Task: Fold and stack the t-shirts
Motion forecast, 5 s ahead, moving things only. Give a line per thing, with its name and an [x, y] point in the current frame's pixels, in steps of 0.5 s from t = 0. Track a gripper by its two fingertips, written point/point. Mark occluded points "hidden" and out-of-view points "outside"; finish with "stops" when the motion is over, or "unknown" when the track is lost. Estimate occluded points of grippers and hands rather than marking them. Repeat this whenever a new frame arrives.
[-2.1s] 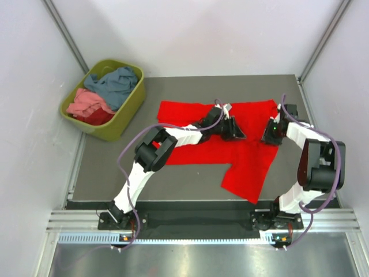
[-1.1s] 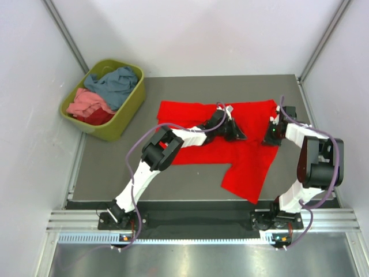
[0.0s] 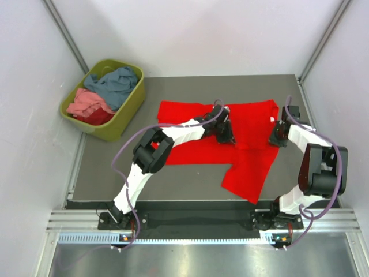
red t-shirt: [223, 141] [223, 141] [223, 141] [223, 141] [223, 141] [223, 141] [224, 140] [225, 138] [225, 138] [225, 137] [227, 134]
robot's left gripper: [235, 143]/[236, 143] [214, 142]/[219, 141] [171, 143]/[175, 142] [167, 121]/[167, 121] [165, 124]/[165, 124] [162, 122]/[162, 122] [162, 122]/[162, 122] [164, 118]/[164, 118] [169, 110]/[169, 109] [178, 106]/[178, 106] [179, 96]/[179, 96]
robot's right gripper: [270, 144]/[271, 144] [274, 146]/[278, 149] [269, 147]/[273, 149] [266, 134]/[271, 136] [264, 141]/[268, 143] [269, 142]/[269, 142] [270, 142]/[270, 142] [269, 137]/[270, 137] [270, 121]/[273, 122] [261, 109]/[263, 110] [264, 97]/[266, 99]

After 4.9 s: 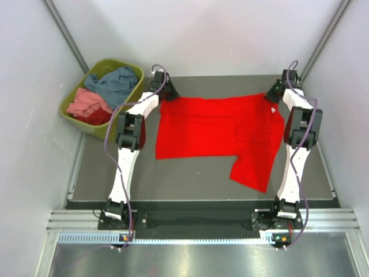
red t-shirt: [227, 134] [227, 133] [227, 133] [227, 133] [227, 133] [227, 133] [227, 133] [227, 133] [226, 133] [226, 127] [224, 122]
robot's left gripper: [179, 96]/[179, 96] [173, 98]/[176, 96] [161, 146]/[166, 144] [157, 158]/[162, 156] [154, 158]/[159, 156] [158, 156]/[158, 156] [158, 155]/[158, 155] [158, 155]/[158, 155] [158, 155]/[158, 155] [159, 137]/[159, 137] [162, 124]/[162, 124]
robot's right gripper: [264, 97]/[266, 99] [268, 97]/[273, 100] [276, 160]/[282, 165] [269, 177]/[275, 181] [265, 175]/[271, 179] [262, 175]/[268, 179] [263, 177]/[268, 180] [264, 171]/[270, 174] [264, 179]/[264, 179] [265, 159]/[265, 159] [264, 135]/[264, 135]

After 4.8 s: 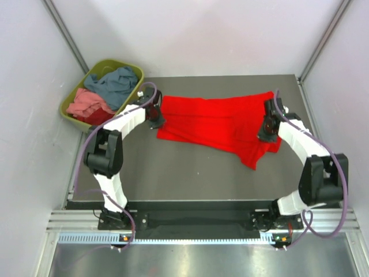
red t-shirt: [225, 124] [223, 119] [223, 117] [223, 116] stops
robot's left gripper: [162, 127]/[162, 127] [161, 118]/[161, 118] [161, 118]/[161, 118] [160, 116]/[160, 116] [160, 116]/[160, 116] [160, 117]/[160, 117] [159, 116]/[160, 116] [155, 113]/[158, 112] [163, 132]/[167, 131] [163, 132]/[167, 131] [164, 129]/[164, 129]
robot's right gripper: [262, 140]/[262, 140] [269, 126]/[269, 126] [269, 113]/[269, 113] [269, 107]/[269, 107] [270, 105]/[270, 105] [270, 101]/[270, 101] [269, 101]/[269, 101] [266, 95]/[269, 96] [262, 119]/[265, 120] [274, 132]/[278, 135] [279, 134]/[279, 134]

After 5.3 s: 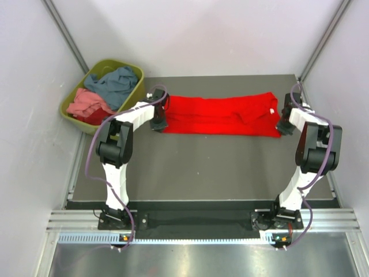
robot's left gripper: [160, 132]/[160, 132] [154, 134]/[157, 134] [162, 111]/[166, 111] [164, 120]/[166, 120] [163, 120]/[166, 120] [163, 119]/[165, 119] [161, 118]/[164, 118] [161, 118]/[163, 118] [160, 118]/[163, 118] [161, 112]/[165, 112] [167, 123]/[171, 122]
robot's right gripper: [283, 134]/[283, 134] [282, 136]/[283, 137] [248, 105]/[254, 108] [237, 111]/[242, 112] [237, 114]/[242, 113] [243, 114]/[243, 114] [247, 110]/[247, 110] [251, 101]/[251, 101] [250, 97]/[250, 97] [247, 103]/[251, 102] [271, 128]/[272, 128]

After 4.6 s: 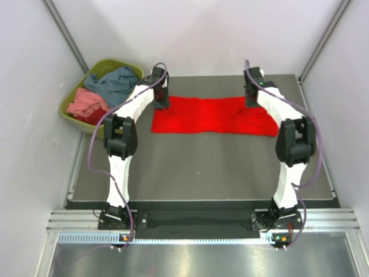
robot's left gripper: [163, 110]/[167, 110] [166, 126]/[169, 126] [160, 128]/[164, 127] [166, 121]/[170, 120] [178, 119]/[181, 118] [171, 128]/[172, 128] [167, 126]/[167, 126] [162, 133]/[162, 133] [157, 140]/[157, 140] [153, 135]/[156, 134] [153, 139]/[155, 138]
robot's right gripper: [253, 107]/[255, 106] [271, 133]/[273, 134] [276, 134]/[277, 134] [268, 115]/[272, 117] [246, 104]/[252, 105] [248, 119]/[249, 119] [262, 125]/[263, 125] [273, 138]/[273, 138] [275, 141]/[276, 141] stops

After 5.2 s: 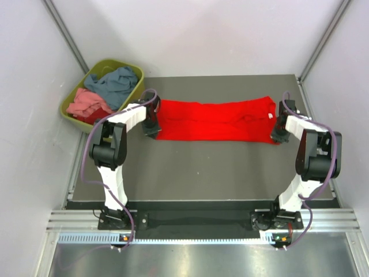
robot's left gripper: [155, 138]/[155, 138] [151, 144]/[151, 144] [146, 138]/[151, 137] [165, 124]/[169, 123] [168, 124]/[172, 123] [170, 126]/[173, 124] [173, 124]/[177, 122] [197, 115]/[198, 115] [193, 115]/[195, 114] [181, 123]/[183, 122] [175, 128]/[177, 128]
robot's right gripper: [277, 142]/[277, 142] [282, 151]/[282, 151] [280, 132]/[283, 134] [241, 108]/[248, 107] [233, 115]/[239, 115] [224, 112]/[229, 113] [229, 108]/[233, 109] [238, 111]/[239, 111] [231, 118]/[232, 118] [234, 113]/[235, 113] [232, 119]/[232, 119]

